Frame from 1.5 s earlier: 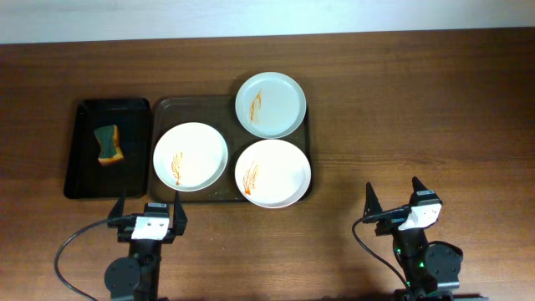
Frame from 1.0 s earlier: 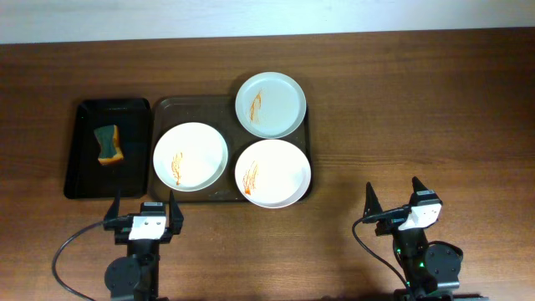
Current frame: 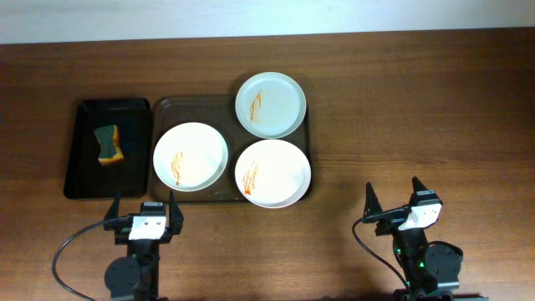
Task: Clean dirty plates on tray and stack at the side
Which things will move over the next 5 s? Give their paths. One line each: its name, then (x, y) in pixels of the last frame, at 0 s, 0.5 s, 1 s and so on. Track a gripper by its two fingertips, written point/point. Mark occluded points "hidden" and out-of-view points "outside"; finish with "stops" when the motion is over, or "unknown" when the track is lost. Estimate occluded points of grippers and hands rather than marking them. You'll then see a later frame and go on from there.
robot's left gripper: (121, 192)/(169, 193) (121, 192)/(169, 193) (121, 192)/(168, 193) (121, 192)/(168, 193) (121, 192)/(168, 193) (123, 184)/(173, 187) (120, 128)/(171, 141) (147, 120)/(187, 131) (95, 124)/(137, 107) (73, 126)/(114, 108) (70, 122)/(111, 103)
robot's right gripper: (370, 184)/(412, 178) (370, 184)/(412, 178) (370, 184)/(412, 178) (370, 184)/(412, 178) (370, 184)/(412, 178) (370, 183)/(413, 177) (378, 158)/(425, 151) (345, 102)/(383, 93) (269, 110)/(305, 108) (205, 131)/(236, 124) (219, 145)/(236, 141)

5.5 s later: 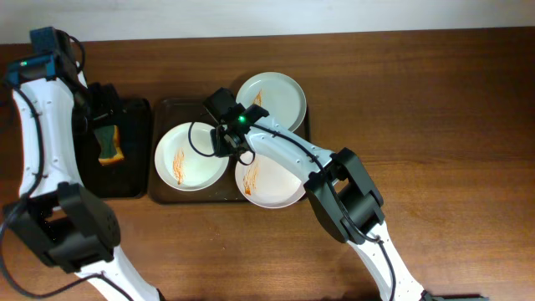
green and yellow sponge: (109, 145) (109, 145) (109, 145) (111, 144) (116, 143) (141, 147) (171, 152) (201, 156) (194, 148) (190, 151) (185, 156)
white plate: (192, 156) (192, 156) (192, 156) (192, 156) (192, 156) (195, 153) (199, 149) (202, 145) (200, 142) (200, 148) (200, 151)
robot's left gripper: (76, 130)/(117, 112) (91, 139)/(125, 125) (101, 146)/(125, 141) (107, 146)/(124, 141) (117, 145)/(117, 145) (139, 126)/(139, 126) (188, 144)/(188, 144) (204, 160)/(204, 160) (183, 157)/(183, 157) (193, 135)/(193, 135) (199, 157)/(199, 157)
robot's right gripper: (225, 147)/(228, 147) (226, 148)/(226, 148) (226, 148)/(226, 148) (226, 148)/(226, 148) (226, 148)/(226, 148) (237, 138)/(237, 138) stops

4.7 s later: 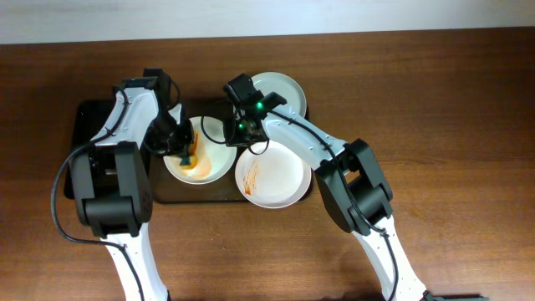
green and yellow sponge: (188, 152) (183, 159) (182, 158) (182, 129) (125, 118) (118, 119) stops
white plate: (200, 150) (200, 151) (200, 151) (200, 149) (201, 149) (203, 141) (206, 108) (205, 114) (264, 127) (364, 129) (367, 131)
robot's left gripper: (188, 157)/(188, 157) (199, 138)/(199, 138) (184, 170)/(184, 170) (184, 131)/(184, 131) (122, 119)/(122, 119) (117, 119)/(117, 119) stops
robot's right gripper: (233, 140)/(233, 140) (233, 139)/(233, 139) (232, 140)/(233, 140) (234, 142)/(234, 142) (237, 141)/(237, 141) (228, 120)/(228, 120) (227, 100)/(227, 100) (217, 112)/(217, 112) (329, 85)/(329, 85) (400, 136)/(400, 136) (390, 141)/(402, 147)

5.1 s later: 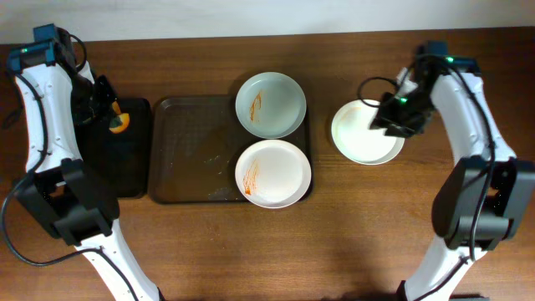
green and yellow sponge: (117, 118) (147, 110) (147, 110) (146, 109) (146, 109) (146, 109) (158, 122) (177, 144) (193, 168) (179, 150) (204, 147)
pale pink plate: (273, 173) (273, 173) (267, 178) (247, 177) (211, 167) (210, 166) (208, 163) (206, 158) (204, 159) (199, 144) (203, 144)
robot's left gripper: (116, 117)/(116, 117) (148, 108)/(148, 108) (147, 108)/(147, 108) (147, 106)/(147, 106) (147, 105)/(147, 105) (147, 105)/(147, 105) (157, 104)/(157, 104) (181, 140)/(181, 140) (193, 172)/(193, 172) (174, 162)/(174, 162) (209, 146)/(209, 146)
robot's right gripper: (374, 129)/(387, 135) (304, 173)/(317, 175) (305, 184)/(311, 185) (281, 173)/(281, 173) (245, 160)/(247, 160) (242, 155)/(250, 153) (242, 156)/(242, 156) (240, 153)/(240, 153) (238, 155)/(238, 155) (233, 157)/(233, 157) (240, 149)/(240, 149)

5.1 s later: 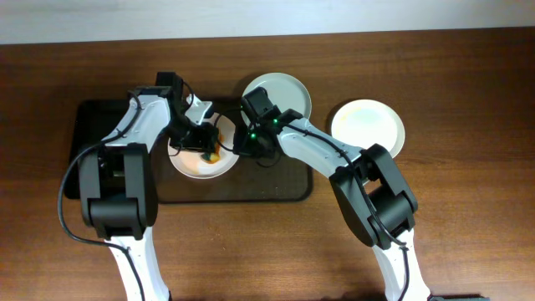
green and yellow sponge: (211, 148) (189, 150) (212, 149) (202, 163) (186, 154) (180, 147) (185, 157) (188, 153) (191, 147) (191, 145) (187, 99)
pale pink plate: (204, 145) (194, 154) (195, 158) (192, 165) (193, 160) (194, 158) (194, 160) (196, 153) (198, 147) (199, 145) (200, 159)
robot's left gripper: (214, 150)/(214, 150) (183, 158)/(183, 158) (206, 146)/(206, 146) (186, 178)/(186, 178) (184, 156)/(184, 156) (181, 149)/(181, 149) (186, 161)/(186, 161) (192, 154)/(192, 154) (194, 152)/(194, 152) (196, 150)/(196, 150) (195, 119)/(195, 119)
robot's right gripper: (239, 151)/(239, 151) (230, 159)/(230, 159) (231, 158)/(231, 158) (228, 162)/(228, 162) (230, 159)/(230, 159) (231, 160)/(231, 160) (231, 159)/(231, 159) (232, 157)/(232, 157) stops

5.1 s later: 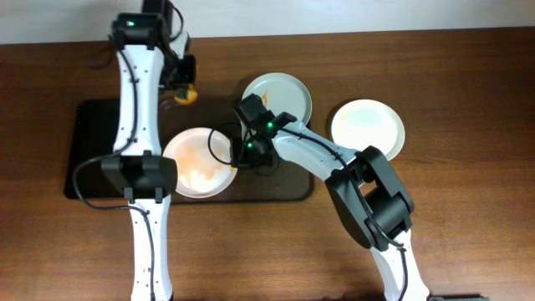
green and yellow sponge: (186, 88) (169, 77) (166, 75) (166, 75) (166, 74) (171, 74) (171, 74) (171, 74) (171, 74) (177, 81) (191, 100)
pale pink plate: (200, 162) (230, 137) (261, 87) (262, 95) (364, 94) (369, 130) stops
pale blue plate: (276, 105) (276, 105) (276, 105) (276, 105) (276, 105) (276, 105) (276, 105) (237, 150) (233, 155) (233, 149) (239, 130)
robot's left gripper: (189, 92)/(189, 92) (164, 76)/(164, 76) (166, 76)/(166, 76) (166, 76)/(166, 76) (167, 76)/(167, 76) (172, 76)/(172, 76) (172, 76)/(172, 76) (172, 76)/(172, 76) (172, 76)/(172, 76) (172, 76)/(172, 76) (191, 101)/(191, 101)
robot's right gripper: (236, 164)/(236, 164) (265, 134)/(265, 134) (292, 95)/(292, 95) (287, 97)/(288, 97) (403, 101)/(403, 101) (383, 119)/(408, 130) (294, 118)/(310, 124) (272, 154)/(273, 154) (256, 136)/(272, 128) (259, 146)/(266, 145) (272, 139)/(272, 139)

